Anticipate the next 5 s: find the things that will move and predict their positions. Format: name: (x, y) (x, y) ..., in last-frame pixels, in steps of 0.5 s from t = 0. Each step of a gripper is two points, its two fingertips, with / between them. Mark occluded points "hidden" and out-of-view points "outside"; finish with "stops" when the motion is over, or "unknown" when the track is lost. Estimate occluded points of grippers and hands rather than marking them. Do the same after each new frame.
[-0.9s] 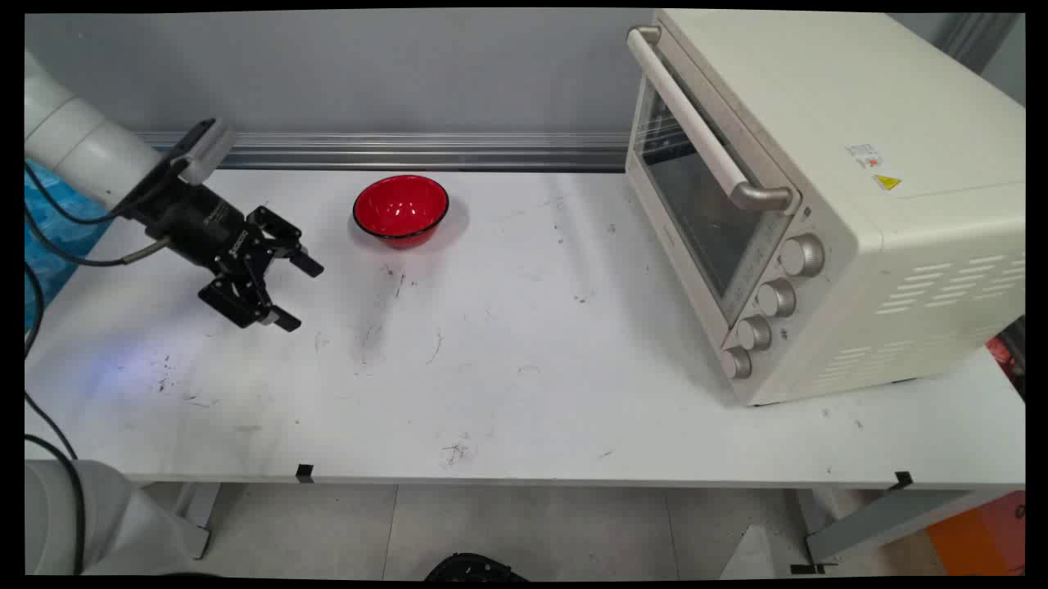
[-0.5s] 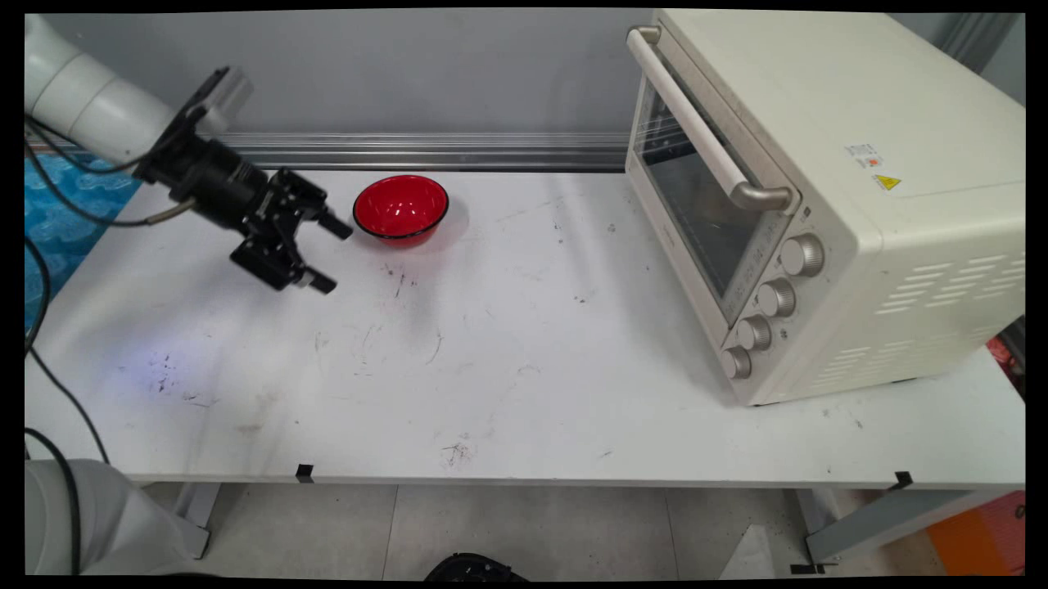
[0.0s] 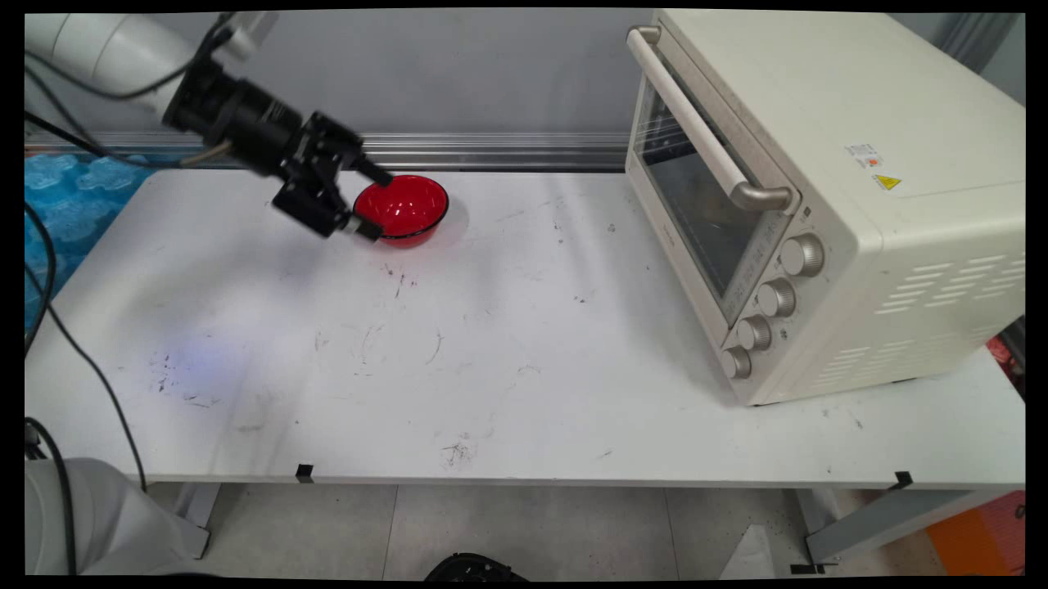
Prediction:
oven door with glass window and handle: (702, 172) (702, 172) (702, 172) (702, 172) (702, 172) (702, 172) (702, 172) (698, 173) (690, 173) (680, 175) (666, 180)
black two-finger gripper: (390, 180)/(378, 234) (457, 106)/(458, 156) (535, 53)/(542, 100) (615, 18)/(619, 68) (665, 27)/(675, 60) (680, 46)/(693, 71) (688, 67)/(700, 86) (685, 82)/(697, 99) (672, 88)/(682, 103) (649, 91)/(659, 104) (626, 107)/(636, 120)

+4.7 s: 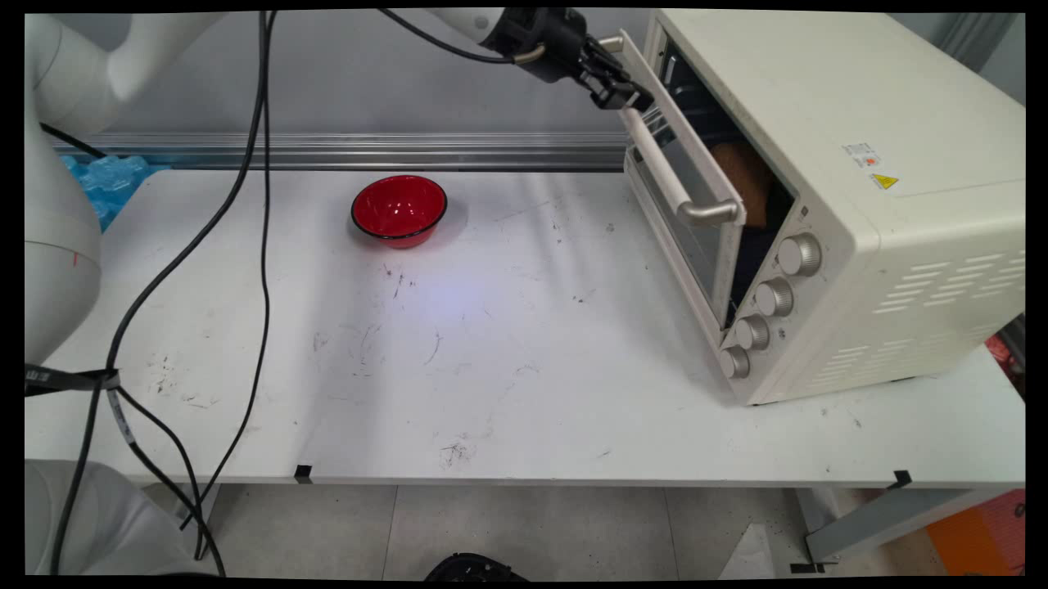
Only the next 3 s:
oven door with glass window and handle: (676, 175) (660, 183) (644, 190) (630, 199) (618, 209) (607, 218) (601, 224)
black two-finger gripper: (640, 92)/(650, 105) (619, 114)/(628, 127) (599, 138)/(609, 151) (586, 163)/(594, 174) (570, 179)/(576, 191) (550, 195)/(556, 207) (539, 205)/(544, 216)

